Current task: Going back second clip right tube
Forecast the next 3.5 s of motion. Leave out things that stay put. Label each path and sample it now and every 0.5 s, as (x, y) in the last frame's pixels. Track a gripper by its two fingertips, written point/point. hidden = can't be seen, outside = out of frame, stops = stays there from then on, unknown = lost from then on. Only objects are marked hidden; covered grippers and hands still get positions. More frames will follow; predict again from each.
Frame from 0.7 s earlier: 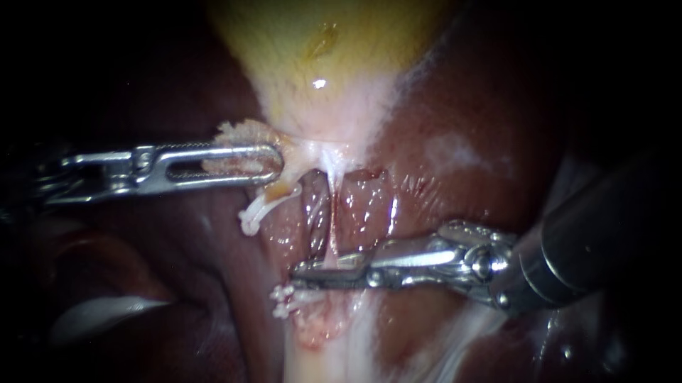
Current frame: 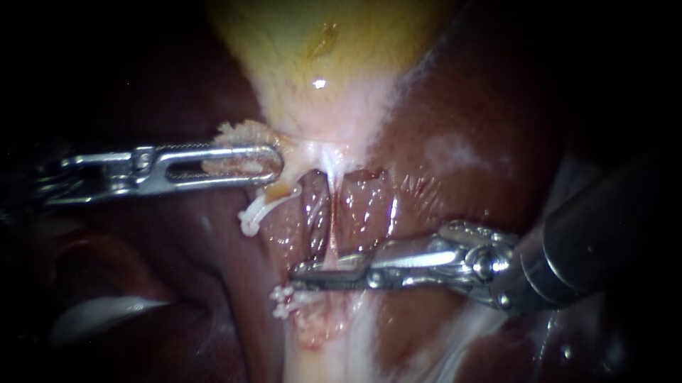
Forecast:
white surgical clip: (328, 270) (330, 270) (333, 269) (335, 264) (338, 255) (338, 255) (341, 255) (344, 254)
cut duct stump with white clip: (262, 171) (262, 171) (262, 171) (262, 171) (262, 171) (262, 171) (273, 177) (299, 180)
left gripper: (283, 167)/(280, 160) (283, 167)/(280, 160) (283, 167)/(280, 160) (283, 167)/(280, 160) (283, 167)/(280, 160) (283, 167)/(280, 160) (292, 172)/(289, 165) (322, 174)/(318, 166)
right gripper: (296, 270)/(291, 281) (305, 263)/(299, 291) (313, 256)/(307, 301) (332, 239)/(326, 294) (358, 215)/(352, 276) (411, 193)/(411, 259) (428, 187)/(430, 255) (428, 189)/(429, 256)

